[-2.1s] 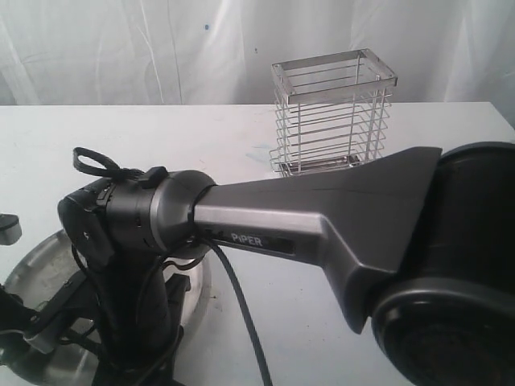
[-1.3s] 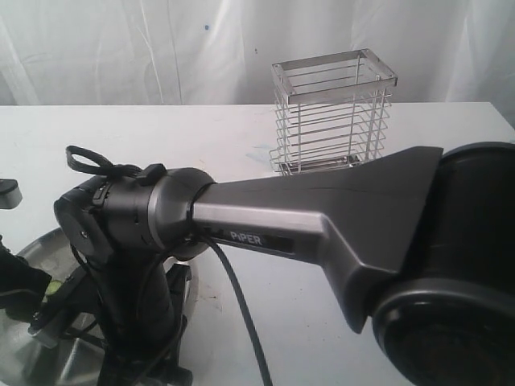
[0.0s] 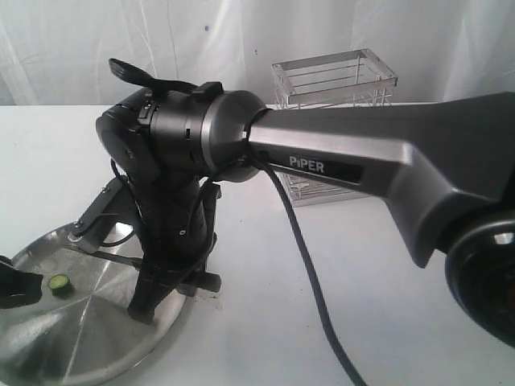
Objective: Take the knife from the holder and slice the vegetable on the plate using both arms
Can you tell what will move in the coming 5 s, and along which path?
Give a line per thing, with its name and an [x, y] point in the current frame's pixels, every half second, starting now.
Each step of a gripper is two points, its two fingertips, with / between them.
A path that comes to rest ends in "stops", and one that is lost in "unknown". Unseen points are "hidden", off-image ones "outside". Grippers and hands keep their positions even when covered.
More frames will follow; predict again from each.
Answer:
black knife: [142, 264] [143, 263] [137, 251] [128, 264] [95, 291] [87, 291] [88, 301] [83, 299] stops
left gripper: [43, 276]/[40, 299] [60, 315]/[56, 332] [56, 294]/[52, 315] [21, 249]/[16, 277] [22, 251]/[23, 265] [23, 240]/[24, 254] [24, 235]/[26, 250] [25, 234]/[28, 250] [26, 235]/[29, 251] stops
right gripper: [140, 317]/[185, 291] [142, 316]/[187, 289] [138, 308]/[185, 281] [166, 317]/[193, 285] [165, 330]/[179, 289] [151, 335]/[165, 294] [146, 347]/[162, 305] [135, 347]/[154, 306] [130, 343]/[150, 303] [131, 341]/[150, 302] [133, 346]/[153, 306]

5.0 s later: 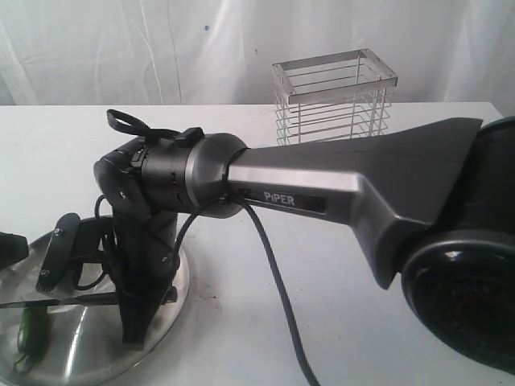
black knife: [80, 300] [84, 302] [87, 303] [87, 304] [90, 307] [90, 308] [92, 310] [92, 310] [97, 312] [105, 306] [102, 319]
cucumber: [32, 332] [34, 334] [37, 336] [38, 337] [39, 339] [39, 339] [40, 342] [42, 343] [45, 342] [51, 335] [46, 342]
left gripper: [26, 239]/[27, 255] [31, 255]/[32, 271] [35, 266]/[36, 282] [41, 269]/[41, 284] [51, 257]/[48, 272] [47, 275]/[44, 291] [50, 273]/[47, 289] [48, 282]/[45, 300] [56, 264]/[53, 280] [49, 241]/[48, 258] [49, 259]/[46, 279]
right gripper: [133, 346]/[153, 306] [135, 347]/[155, 308] [138, 349]/[157, 310] [139, 349]/[158, 310] [142, 351]/[160, 311] [143, 351]/[161, 311] [146, 351]/[163, 312] [147, 353]/[164, 314] [148, 355]/[166, 316] [140, 347]/[164, 318] [134, 363]/[163, 337]

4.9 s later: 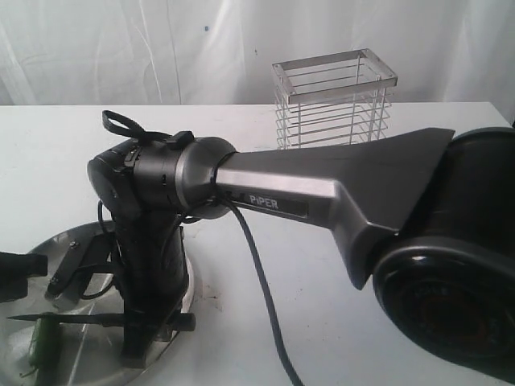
left gripper: [47, 257]/[46, 275] [56, 265]/[45, 293] [52, 188]/[45, 217] outside [54, 235]/[47, 253] [42, 232]/[37, 254] [22, 227]/[20, 258] [16, 243]/[14, 281] [20, 261]/[14, 302] [42, 268]/[39, 309] [48, 253]/[49, 299]

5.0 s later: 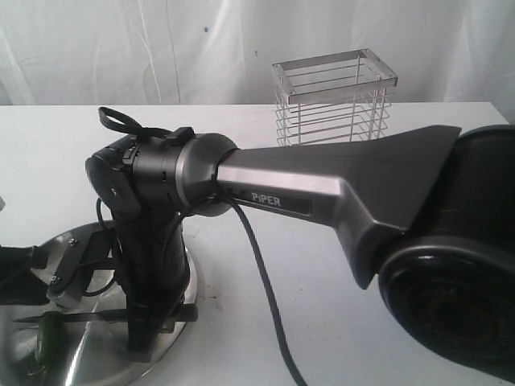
black knife: [105, 316] [111, 319] [112, 319] [116, 318] [119, 316] [125, 315] [135, 315] [146, 318] [159, 326] [165, 328] [173, 324]
cucumber: [51, 339] [56, 343] [57, 343] [61, 340] [65, 338] [70, 336] [78, 336] [87, 337] [96, 342] [90, 348] [98, 345]
thick cucumber slice: hidden hidden hidden hidden hidden [67, 296] [70, 298] [73, 302] [75, 310] [76, 310] [80, 306]
round steel plate: [93, 306] [94, 306] [94, 306] [96, 306] [97, 306] [99, 307] [102, 308] [105, 310] stops
left gripper: [48, 253]/[49, 299] [36, 229]/[47, 267] [42, 254]/[56, 298] [43, 240]/[55, 277] [45, 225]/[54, 256] [46, 216]/[54, 244] [46, 216]/[55, 245] [46, 216]/[56, 246] [47, 218]/[60, 249] [48, 219]/[65, 251] [50, 226]/[73, 257]
right gripper: [139, 359]/[166, 330] [145, 361]/[171, 333] [146, 361]/[172, 333] [148, 360]/[175, 332] [150, 359]/[178, 330] [155, 360]/[184, 330] [163, 363]/[193, 332] [174, 370]/[204, 336] [189, 380]/[219, 346] [200, 384]/[228, 346] [210, 383]/[238, 340]

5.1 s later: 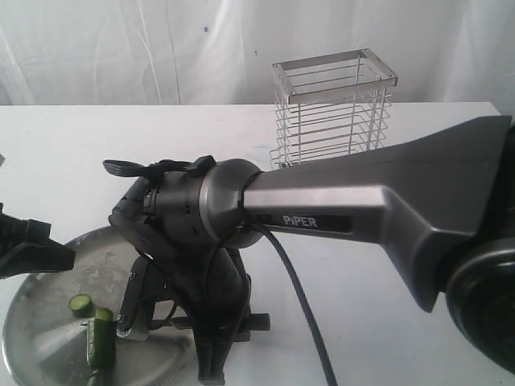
thick cucumber slice: [81, 306] [81, 306] [81, 306] [82, 303] [85, 298] hidden [88, 296] [89, 295] [90, 293] stops
left gripper: [51, 228]/[75, 259] [61, 255]/[74, 287] [71, 283]/[74, 315] [79, 288]/[78, 321] [85, 280]/[85, 312] [107, 285]/[101, 313] [93, 286]/[83, 307] [94, 296]/[85, 322] [96, 280]/[88, 304] [103, 295]/[93, 323] [94, 272]/[87, 293]

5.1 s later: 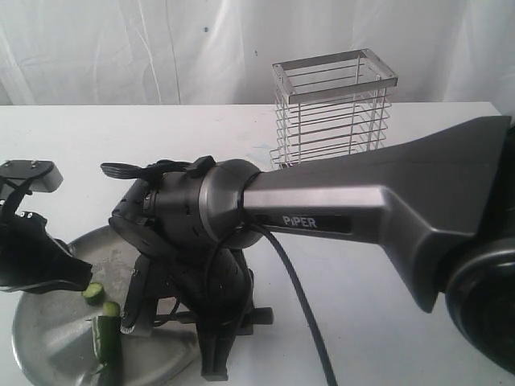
black knife: [179, 318] [195, 326] [184, 312] [172, 305] [160, 301] [149, 298] [167, 327] [175, 337] [158, 333] [140, 334] [130, 334]
cucumber: [107, 340] [104, 346] [103, 347] [100, 346] [96, 346] [92, 345] [92, 345] [92, 345] [90, 344] [87, 340] [85, 339]
thick cucumber slice: [93, 294] [94, 295] [94, 295] [93, 294] [91, 294] [90, 293] [89, 293] [89, 293] [88, 291] [86, 288] [85, 286]
thin cucumber slice: [111, 310] [118, 315] [119, 317] [116, 316] [113, 315] [111, 315] [109, 317] [109, 317] [108, 316] [107, 310] [106, 307]
round steel plate: [117, 308] [118, 308] [118, 308] [117, 308] [114, 308] [112, 307] [112, 307] [112, 307] [111, 306] [109, 304] [108, 303]
left gripper: [92, 267]/[86, 287] [88, 269]/[81, 290] [82, 253]/[77, 271] [79, 240]/[75, 257] [78, 229]/[73, 246] [77, 217]/[71, 235] [81, 223]/[76, 241] [82, 228]/[76, 246] [83, 230]/[78, 247] [87, 233]/[81, 250] [89, 235]/[82, 252]
right gripper: [215, 378]/[244, 332] [235, 384]/[266, 348] [217, 378]/[249, 334] [197, 374]/[234, 331] [180, 373]/[221, 333] [162, 372]/[209, 334] [170, 384]/[220, 374] [173, 384]/[225, 384] [147, 384]/[205, 384] [126, 381]/[185, 384] [111, 380]/[172, 384]

